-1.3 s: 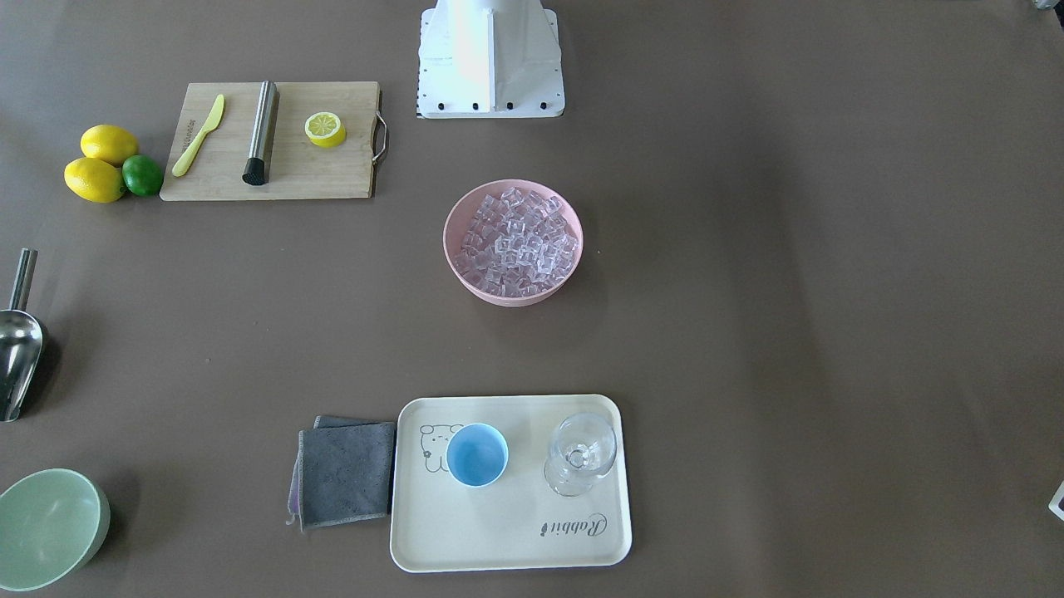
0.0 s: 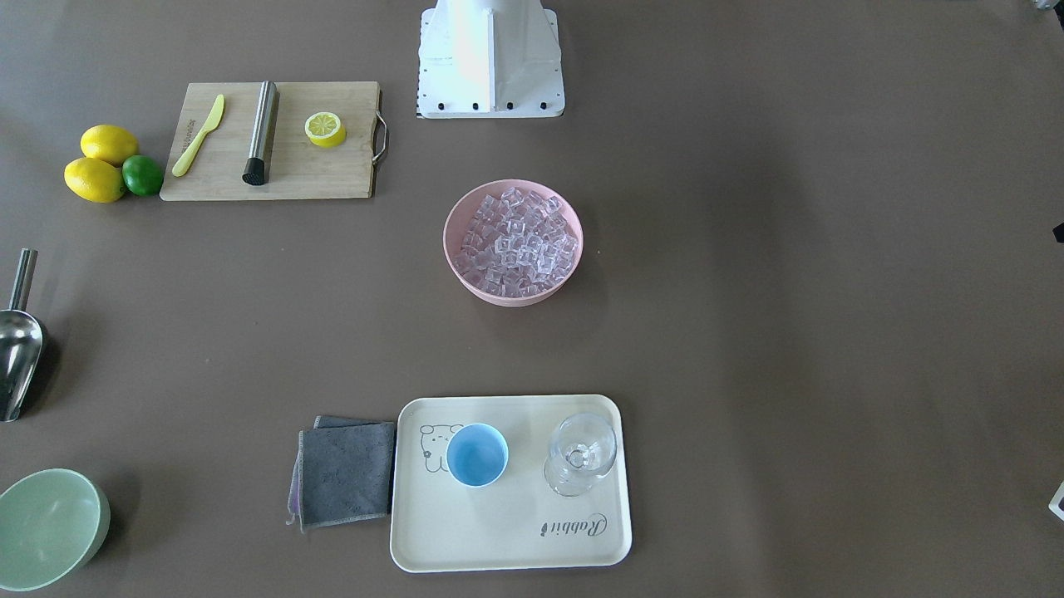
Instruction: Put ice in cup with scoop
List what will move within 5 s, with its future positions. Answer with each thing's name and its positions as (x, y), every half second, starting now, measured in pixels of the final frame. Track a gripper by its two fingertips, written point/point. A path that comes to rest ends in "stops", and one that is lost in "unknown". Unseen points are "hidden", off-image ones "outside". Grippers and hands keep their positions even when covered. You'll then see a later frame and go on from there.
robot's left gripper: (1010, 274)/(951, 250) (856, 283)/(807, 240) (744, 270)/(705, 224) (681, 268)/(656, 219) (653, 262)/(632, 214) (625, 256)/(607, 209) (607, 267)/(590, 221) (598, 271)/(589, 226) (595, 271)/(587, 226) (587, 278)/(578, 233) (583, 282)/(571, 235)
robot's right gripper: outside outside outside outside (15, 250)/outside (35, 262)/outside (52, 273)/outside (54, 276)/(10, 276) (54, 277)/(19, 276) (46, 277)/(32, 277) (58, 260)/(44, 261)

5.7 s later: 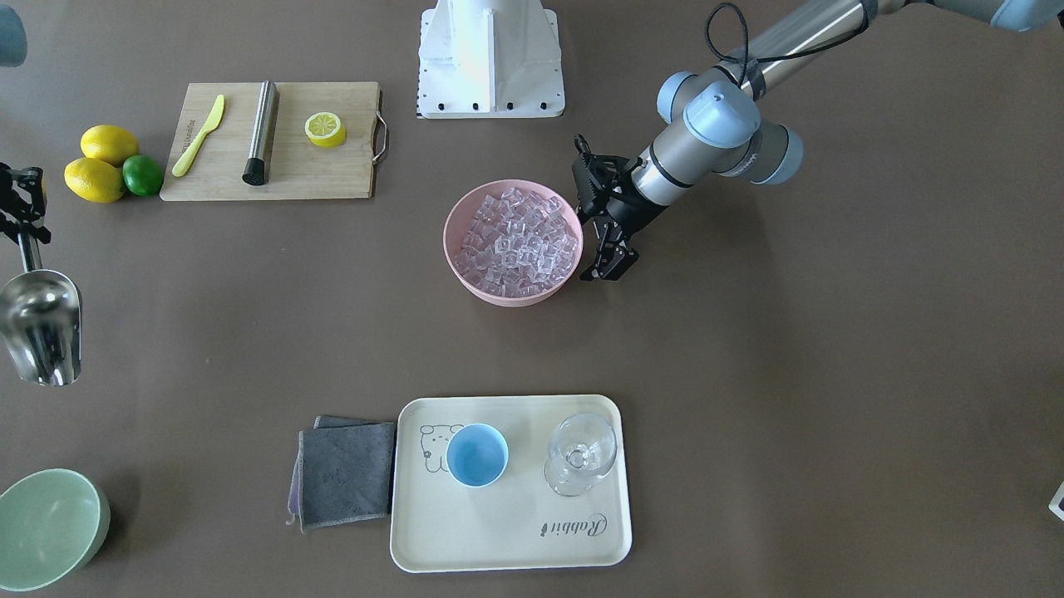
metal scoop: (40, 316) (98, 285) (159, 254) (236, 225) (307, 203) (354, 203) (401, 204) (435, 213) (453, 223) (467, 229) (473, 233)
robot's right gripper: (51, 238)/(35, 244) (54, 208)/(39, 217) (98, 191)/(82, 202) (177, 163)/(165, 174) (233, 149)/(224, 160) (293, 137)/(287, 148) (342, 142)/(338, 154) (369, 155)/(366, 167) (393, 173)/(392, 184) (408, 181)/(408, 192) (407, 186)/(405, 197)

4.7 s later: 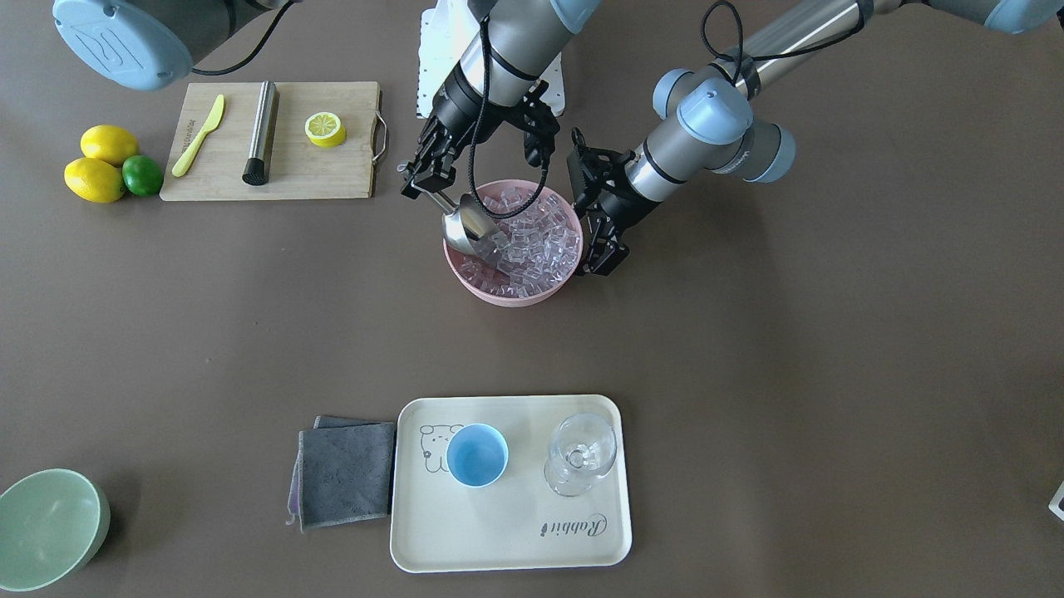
metal scoop: (472, 231) (474, 234) (476, 237) (482, 237) (489, 236) (492, 237) (495, 237) (498, 238) (499, 238) (494, 238) (478, 248)
portion of clear ice cubes: (519, 246) (523, 247) (527, 247) (531, 245) (535, 243) (538, 243) (541, 244) (536, 245) (529, 246) (520, 248) (501, 260)
clear ice cube: (565, 254) (570, 253) (576, 256) (601, 285) (626, 315) stops
clear ice cube: (562, 241) (565, 239) (569, 237) (575, 237) (580, 236) (586, 243) (592, 249) (603, 258) (610, 267) (599, 276) (592, 283)
robot's left gripper: (575, 276)/(565, 230) (575, 276)/(566, 231) (575, 276)/(566, 230) (575, 276)/(566, 230) (575, 276)/(566, 230) (575, 276)/(566, 230) (575, 276)/(566, 230) (575, 276)/(565, 230) (575, 276)/(566, 230) (584, 276)/(574, 231) (604, 281)/(593, 235)
robot's right gripper: (412, 184)/(411, 195) (405, 192)/(403, 203) (409, 206)/(407, 216) (415, 216)/(412, 226) (413, 213)/(410, 223) (418, 216)/(415, 226) (424, 224)/(419, 234) (431, 216)/(427, 226) (422, 217)/(417, 228) (415, 216)/(410, 227) (383, 218)/(376, 230)

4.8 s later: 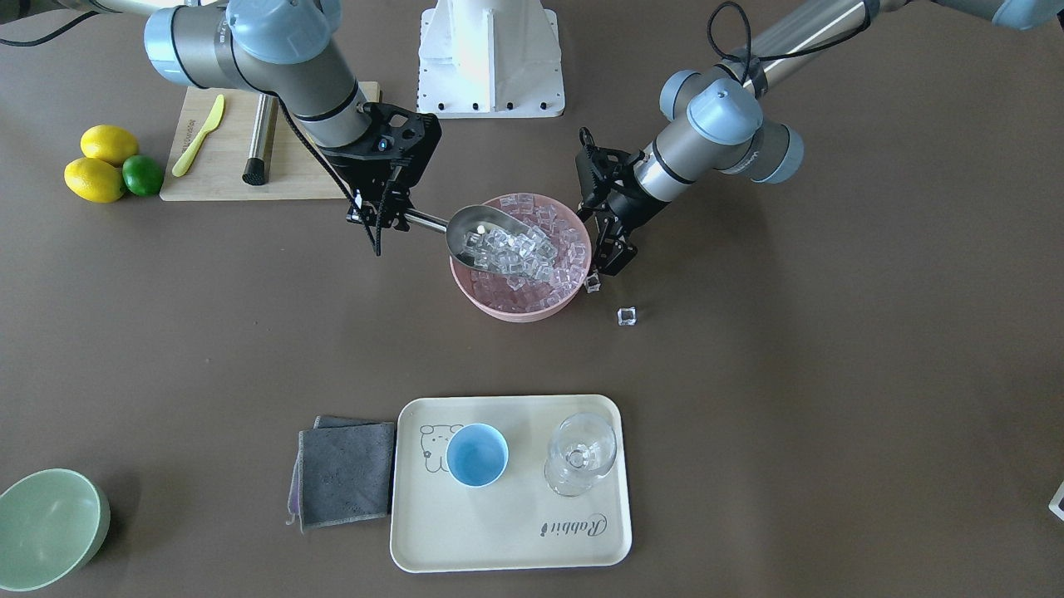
metal scoop: (490, 238) (449, 270) (407, 303) (369, 337) (400, 414) (407, 412) (413, 407) (417, 401) (414, 390) (412, 380) (411, 380)
portion of clear ice cubes: (514, 249) (472, 285) (429, 320) (390, 357) (418, 432) (421, 428) (423, 419) (425, 412) (429, 406) (434, 403) (451, 423)
clear ice cube: (544, 271) (528, 299) (512, 328) (497, 355) stops
robot's left gripper: (598, 279)/(588, 233) (619, 286)/(607, 238) (648, 284)/(635, 233) (681, 267)/(666, 214) (785, 274)/(749, 222) (922, 277)/(873, 228) (1042, 278)/(983, 243) outside outside stops
robot's right gripper: (397, 216)/(391, 229) (359, 229)/(350, 241) (316, 258)/(305, 270) (323, 294)/(310, 305) (346, 325)/(332, 336) (356, 338)/(342, 349) (354, 327)/(341, 338) (353, 319)/(340, 330) (346, 309)/(334, 321) stops

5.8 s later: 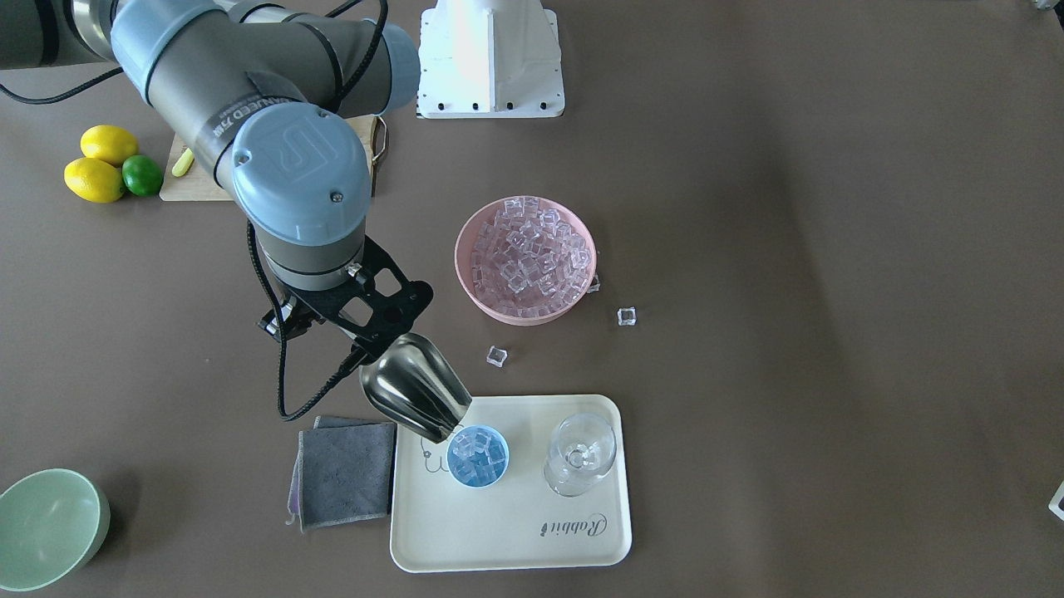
metal scoop: (409, 380) (300, 350) (168, 326) hidden hidden hidden (3, 354) (18, 353) (28, 352) stops
robot's right gripper: (340, 307)/(328, 320) (263, 257)/(249, 269) (109, 227)/(90, 235) outside outside (12, 278)/outside (46, 272)/(31, 272) (56, 271)/(42, 271) (58, 269)/(42, 269) (66, 254)/(7, 255) outside

